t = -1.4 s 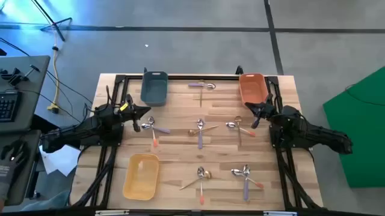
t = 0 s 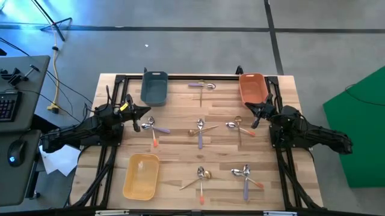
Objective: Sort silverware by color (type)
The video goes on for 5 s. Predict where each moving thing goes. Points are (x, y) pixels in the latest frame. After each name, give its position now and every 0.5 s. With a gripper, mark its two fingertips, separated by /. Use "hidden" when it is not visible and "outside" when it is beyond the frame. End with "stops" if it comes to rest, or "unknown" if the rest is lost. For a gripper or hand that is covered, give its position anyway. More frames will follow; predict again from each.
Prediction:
orange-handled spoon: (239, 128) (239, 128) (239, 128) (239, 128) (239, 128) (239, 128) (239, 128) (239, 128) (239, 129) (236, 126) (245, 107)
robot's right gripper: (245, 103)/(245, 103) (245, 103)/(245, 103) (245, 103)/(245, 103) (247, 101)/(247, 101) (250, 102)/(250, 102) (236, 106)/(236, 106) (241, 130)/(243, 127) (245, 132)/(247, 129) (245, 133)/(246, 131) (242, 130)/(242, 130) (246, 97)/(246, 97)

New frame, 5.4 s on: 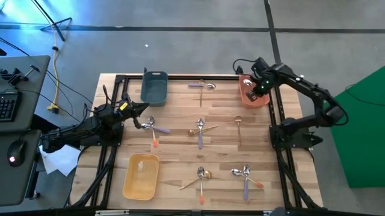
gold spoon: (202, 130) (202, 130) (202, 130) (202, 130) (202, 130) (202, 130) (202, 130) (201, 129) (198, 127) (185, 116) (175, 107)
robot's left gripper: (149, 104)/(149, 104) (149, 104)/(149, 104) (149, 104)/(149, 104) (151, 107)/(151, 107) (153, 110)/(153, 110) (154, 110)/(154, 110) (153, 108)/(153, 108) (153, 108)/(153, 108) (154, 109)/(154, 109) (154, 109)/(155, 113) (156, 105)/(157, 110)
robot's right gripper: (257, 96)/(257, 95) (254, 98)/(254, 97) (255, 96)/(258, 95) (240, 89)/(240, 89) (222, 104)/(222, 102) (212, 128)/(212, 122) (207, 131)/(207, 126) (207, 129)/(207, 129) (204, 129)/(204, 129) (190, 119)/(190, 119) (179, 110)/(179, 110)

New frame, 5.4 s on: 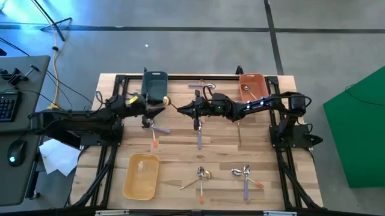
gold spoon: (174, 106) (174, 107) (174, 108) (170, 110) (155, 125) (143, 166) (142, 171) (140, 176) (142, 176) (144, 176) (145, 175)
robot's left gripper: (166, 102)/(166, 108) (176, 102)/(176, 109) (179, 107)/(178, 110) (176, 109)/(176, 110) (170, 126)/(170, 126) (154, 158)/(154, 158) (149, 169)/(149, 169) (148, 170)/(148, 170) (147, 169)/(148, 170) (144, 164)/(146, 167) (160, 145)/(160, 145)
robot's right gripper: (178, 110)/(178, 110) (178, 111)/(178, 111) (178, 112)/(178, 112) (180, 113)/(180, 109) (195, 111)/(195, 111) (204, 115)/(204, 115) (204, 118)/(204, 118) stops

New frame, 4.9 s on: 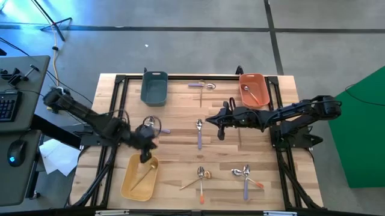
purple-handled spoon: (155, 128) (155, 128) (155, 128) (156, 127) (159, 120) (157, 106) (155, 93) stops
robot's left gripper: (158, 147)/(158, 147) (159, 132)/(159, 133) (159, 124)/(158, 130) (156, 127)/(156, 129) (163, 116)/(163, 117) (151, 89)/(152, 89) (155, 85)/(156, 86) (154, 88)/(156, 89) (153, 83)/(156, 85) (171, 82)/(172, 83) (179, 94)/(180, 95)
robot's right gripper: (206, 119)/(206, 119) (204, 111)/(204, 111) (206, 112)/(206, 112) (207, 111)/(207, 111) (210, 110)/(210, 110) (210, 109)/(210, 109) (210, 105)/(210, 105) (210, 105)/(210, 105) (210, 105)/(210, 105) (218, 115)/(218, 115) (232, 136)/(232, 136)

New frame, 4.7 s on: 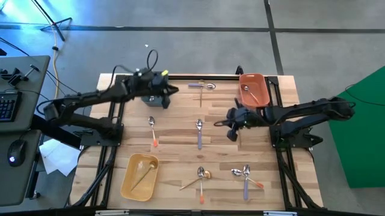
orange-handled spoon: (247, 178) (247, 178) (247, 178) (247, 178) (247, 178) (247, 171) (248, 139) (249, 107) (249, 89) (249, 92) (250, 95)
robot's left gripper: (178, 89)/(179, 90) (179, 95)/(179, 96) (180, 100)/(180, 101) (182, 110)/(182, 111) (183, 114)/(183, 115) (183, 113)/(183, 114) (183, 109)/(183, 109) (181, 104)/(182, 104) (181, 103)/(181, 104) (181, 103)/(181, 104) (185, 114)/(185, 114)
robot's right gripper: (223, 123)/(223, 123) (234, 145)/(234, 145) (234, 166)/(235, 165) (242, 178)/(245, 174) (241, 176)/(244, 172) (241, 175)/(241, 175) (245, 133)/(245, 133) (246, 89)/(246, 89) (249, 88)/(249, 88) (248, 91)/(249, 91) (243, 83)/(243, 82)

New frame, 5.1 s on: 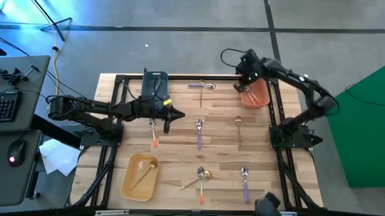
gold spoon: (198, 179) (198, 179) (198, 179) (198, 179) (198, 179) (195, 178) (185, 175) (163, 170) (141, 173) (141, 174) hidden
robot's left gripper: (185, 115)/(185, 116) (185, 133)/(185, 133) (194, 157)/(194, 159) (197, 175)/(198, 182) (196, 175)/(197, 180) (193, 176)/(193, 177) (188, 170)/(188, 170) (158, 170)/(158, 170) (141, 174)/(141, 175) (143, 174)/(143, 174) (142, 177)/(144, 178)
robot's right gripper: (239, 83)/(239, 83) (227, 102)/(227, 102) (224, 112)/(224, 112) stops

